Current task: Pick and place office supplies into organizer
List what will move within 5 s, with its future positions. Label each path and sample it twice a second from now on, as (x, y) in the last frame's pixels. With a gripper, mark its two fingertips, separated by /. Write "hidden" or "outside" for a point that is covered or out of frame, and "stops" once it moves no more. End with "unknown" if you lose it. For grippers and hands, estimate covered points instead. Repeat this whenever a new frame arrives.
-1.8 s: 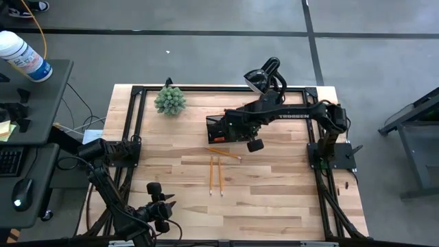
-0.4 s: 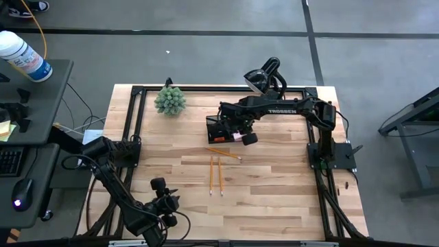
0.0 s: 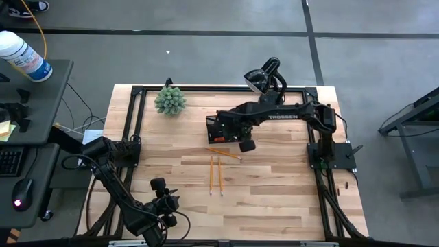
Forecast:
robot's left gripper: (177, 190)/(178, 196) (174, 193)/(175, 198) (178, 188)/(179, 194) (188, 161)/(189, 167) (194, 152)/(194, 153) (191, 142)/(191, 142) (190, 150)/(190, 150) stops
robot's right gripper: (240, 137)/(239, 132) (237, 154)/(236, 149) (246, 163)/(246, 158) (239, 155)/(240, 150) (245, 163)/(245, 158) (240, 159)/(241, 154) (242, 159)/(243, 155) stops

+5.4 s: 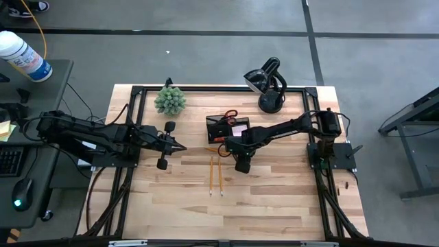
orange pencil: (224, 153) (224, 153) (224, 153) (224, 153) (224, 152) (224, 151) (225, 142) (234, 128) (234, 128) (235, 139) (236, 143)
robot's right gripper: (242, 160)/(243, 155) (240, 162)/(241, 157) (242, 161)/(243, 158) (242, 161)/(242, 161) (239, 157)/(239, 157) (239, 154)/(239, 154) (246, 147)/(246, 147) (253, 126)/(253, 126) (251, 123)/(251, 123) (249, 123)/(249, 123) (241, 139)/(243, 136)

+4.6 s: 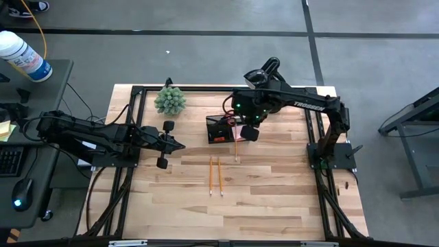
orange pencil: (236, 142) (236, 143) (236, 143) (236, 143) (236, 143) (237, 143) (243, 144) (249, 144) (232, 133) (214, 121) (204, 114)
robot's right gripper: (248, 124)/(248, 124) (237, 142)/(240, 138) (234, 149)/(241, 149) (234, 151)/(240, 151) (231, 150)/(237, 150) (234, 148)/(236, 148) (240, 150)/(241, 150) (247, 151)/(248, 151) (215, 118)/(215, 118) (208, 116)/(208, 115) (204, 119)/(205, 118)

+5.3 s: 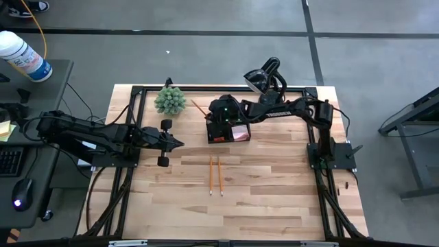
robot's left gripper: (184, 145)/(184, 145) (184, 144)/(184, 144) (184, 143)/(184, 143) (184, 143)/(184, 143) (184, 143)/(184, 143) (184, 143)/(184, 143) (184, 142)/(184, 142) (184, 143)/(184, 143) (184, 142)/(184, 142) (183, 157)/(183, 158) (184, 177)/(184, 177)
robot's right gripper: (204, 118)/(205, 117) (204, 121)/(205, 119) (206, 119)/(206, 118) (206, 119)/(207, 118) (204, 121)/(205, 118) (200, 116)/(202, 113) (208, 112)/(208, 112) (220, 153)/(221, 153) (228, 180)/(228, 180) (231, 188)/(231, 188) (238, 174)/(239, 172)

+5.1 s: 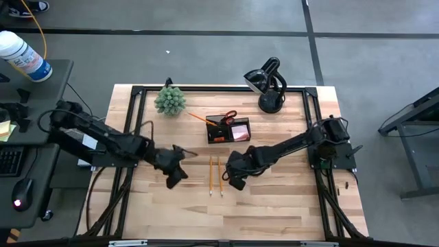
robot's left gripper: (187, 178)/(187, 178) (197, 199)/(197, 199) (207, 196)/(207, 196) (211, 185)/(211, 185) (216, 191)/(216, 191) (221, 196)/(221, 196) (219, 201)/(219, 201) (210, 194)/(214, 196) (210, 193)/(215, 195) (211, 193)/(214, 194) (218, 189)/(220, 190)
robot's right gripper: (239, 171)/(240, 169) (242, 165)/(243, 164) (243, 161)/(243, 161) (247, 160)/(247, 160) (247, 154)/(247, 154) (249, 150)/(249, 150) (247, 149)/(247, 149) (247, 149)/(247, 148) (246, 148)/(246, 148) (246, 148)/(246, 148) (247, 144)/(247, 144)

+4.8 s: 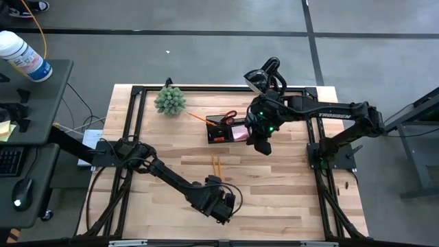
orange pencil: (215, 174) (215, 174) (215, 174) (215, 174) (216, 174) (217, 175) (218, 176) (219, 176) (220, 176) (223, 176) (226, 176)
orange pencil: (220, 176) (220, 176) (220, 176) (220, 176) (221, 177) (224, 178) (227, 178) (229, 178) stops
robot's left gripper: (216, 191)/(218, 192) (217, 187)/(221, 188) (216, 182)/(221, 184) (213, 181)/(218, 183) (214, 184)/(219, 186) (214, 186)/(217, 188) (214, 190)/(214, 190) (212, 188)/(212, 188) (203, 183)/(203, 183) (202, 181)/(202, 182) (200, 186)/(200, 186)
robot's right gripper: (246, 145)/(246, 145) (247, 142)/(247, 142) (247, 142)/(247, 142) (247, 142)/(247, 142) (246, 142)/(246, 142) (246, 142)/(246, 142) (246, 142)/(246, 142) (246, 142)/(246, 142) (250, 129)/(250, 128) (258, 134)/(258, 134) (249, 151)/(249, 151)

